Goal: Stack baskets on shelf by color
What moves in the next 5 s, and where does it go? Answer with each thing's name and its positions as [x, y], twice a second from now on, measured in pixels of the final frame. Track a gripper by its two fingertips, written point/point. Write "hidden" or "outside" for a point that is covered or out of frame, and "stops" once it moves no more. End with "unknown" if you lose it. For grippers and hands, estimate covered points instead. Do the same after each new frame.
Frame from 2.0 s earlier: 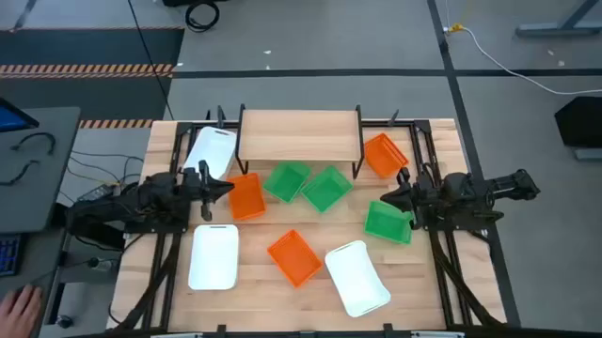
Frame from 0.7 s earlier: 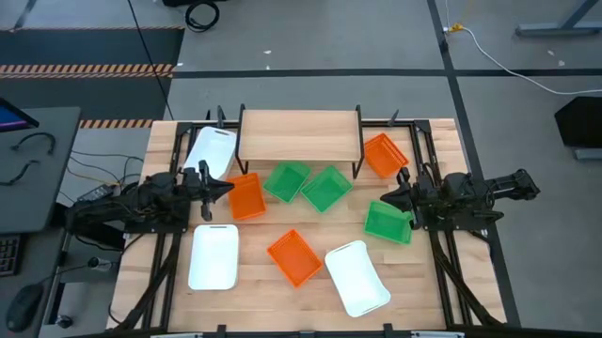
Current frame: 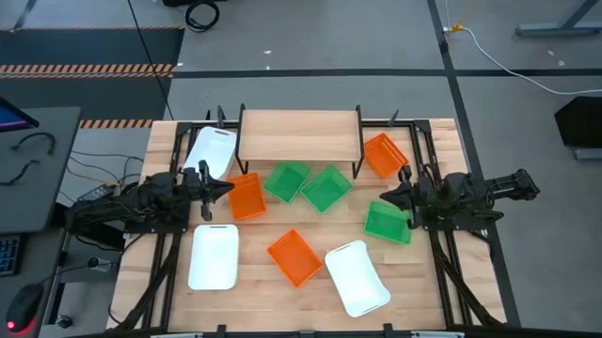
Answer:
white basket: [357, 278] [357, 278] [357, 278] [357, 278] [357, 278] [357, 278] [357, 278] [357, 278] [357, 278] [357, 276] [354, 255]
robot's left gripper: [234, 185]/[235, 187] [234, 184]/[234, 185] [230, 175]/[230, 180] [225, 160]/[229, 173] [227, 155]/[232, 168] [239, 156]/[244, 169] [241, 163]/[245, 175] [243, 175]/[246, 187] [243, 183]/[245, 195] stops
robot's right gripper: [379, 196]/[379, 195] [384, 188]/[384, 187] [386, 186]/[386, 185] [384, 171]/[385, 164] [356, 189]/[357, 174] [350, 245]/[349, 230] [362, 290]/[359, 274] [376, 318]/[372, 302] [374, 316]/[371, 302] [371, 308]/[371, 307] [364, 295]/[364, 295]

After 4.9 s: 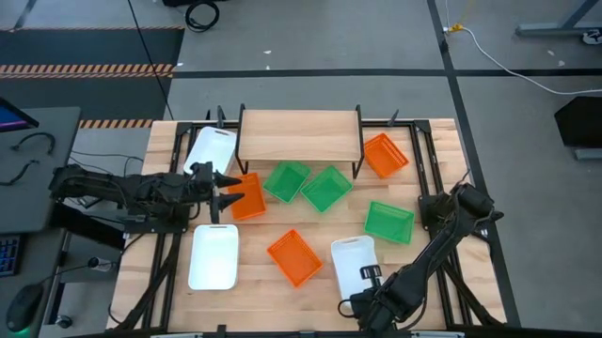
white basket: [358, 270] [339, 195] [336, 130] [336, 116] [339, 123] stops
robot's right gripper: [368, 304]/[368, 303] [347, 229]/[347, 229] [337, 159]/[337, 159] [337, 146]/[337, 145] [341, 149]/[341, 147] [336, 152]/[336, 145] [321, 180]/[322, 172] [318, 203]/[321, 196] [310, 208]/[314, 202] stops

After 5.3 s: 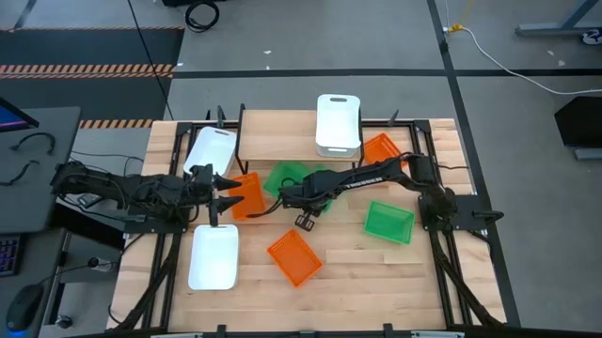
green basket: [319, 189] [305, 190] [288, 192] [288, 173] [287, 154] [287, 135] [291, 128] [295, 125] stops
robot's right gripper: [313, 209]/[313, 208] [318, 224]/[318, 223] [293, 212]/[293, 211] [291, 171]/[291, 170] [287, 152]/[287, 151] [291, 154]/[291, 153] [292, 150]/[292, 149] [295, 150]/[296, 148] [297, 152]/[297, 149] [297, 147]/[298, 136] [313, 191]/[313, 179]

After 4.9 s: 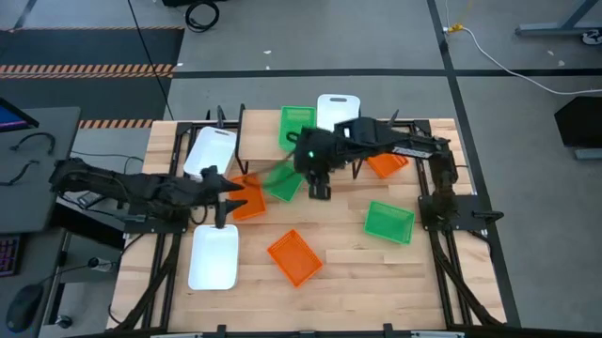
orange basket: [245, 196] [245, 196] [245, 196] [245, 197] [248, 181] [251, 160] [253, 141] [255, 129] [261, 131] stops
robot's left gripper: [245, 189]/[248, 202] [245, 201]/[250, 213] [242, 205]/[246, 218] [246, 217]/[247, 222] [251, 219]/[251, 219] [250, 187]/[250, 187] [250, 161]/[250, 161] [250, 148]/[250, 148] [256, 154]/[256, 155] [253, 160]/[253, 163] [250, 147]/[251, 151]
robot's right gripper: [306, 181]/[306, 169] [323, 212]/[322, 200] [330, 233]/[329, 219] [334, 243]/[334, 229] stops

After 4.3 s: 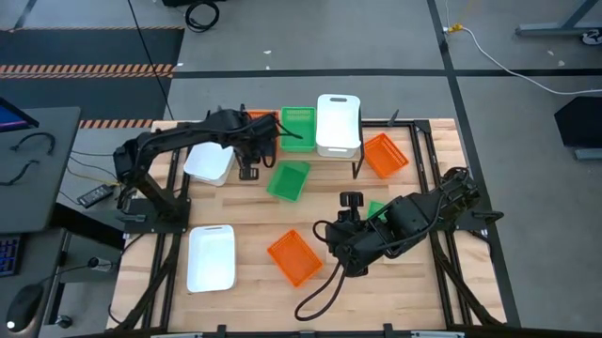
robot's left gripper: [256, 159]/[256, 161] [250, 151]/[250, 156] [250, 149]/[250, 152] [251, 154]/[251, 156] [249, 149]/[250, 155] [252, 147]/[254, 157] [262, 163]/[263, 176] [262, 195]/[262, 208] [260, 200]/[260, 213] [258, 210]/[258, 221] [258, 210]/[257, 220]
robot's right gripper: [334, 240]/[333, 226] [334, 240]/[333, 226] [333, 240]/[333, 226] [333, 240]/[333, 226] [333, 240]/[333, 226] [336, 237]/[336, 222] [334, 238]/[334, 225] [316, 269]/[313, 257] [328, 268]/[326, 257] [342, 241]/[343, 230] [292, 210]/[294, 199]

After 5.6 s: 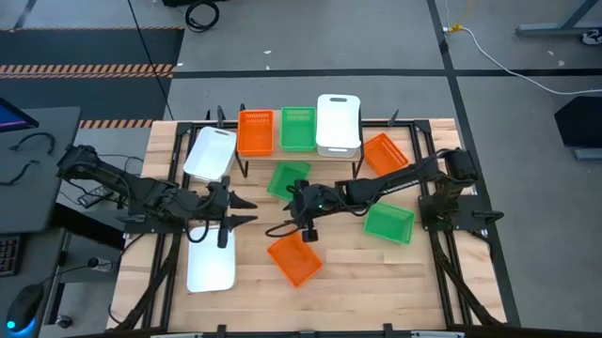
green basket: [289, 179] [289, 179] [289, 179] [289, 179] [289, 179] [290, 180] [291, 182] [290, 184] [286, 192] [288, 163] [293, 131]
robot's left gripper: [258, 206]/[258, 216] [256, 171]/[259, 181] [257, 168]/[261, 177] [259, 177]/[262, 186] [259, 179]/[262, 189] [259, 178]/[262, 187] stops
robot's right gripper: [284, 222]/[283, 211] [291, 205]/[291, 194] [288, 203]/[289, 193] [280, 204]/[281, 194] [282, 203]/[284, 193] [285, 202]/[287, 192] [286, 206]/[288, 197] [288, 205]/[288, 203] [285, 219]/[285, 219] [295, 186]/[295, 186] [289, 149]/[289, 149]

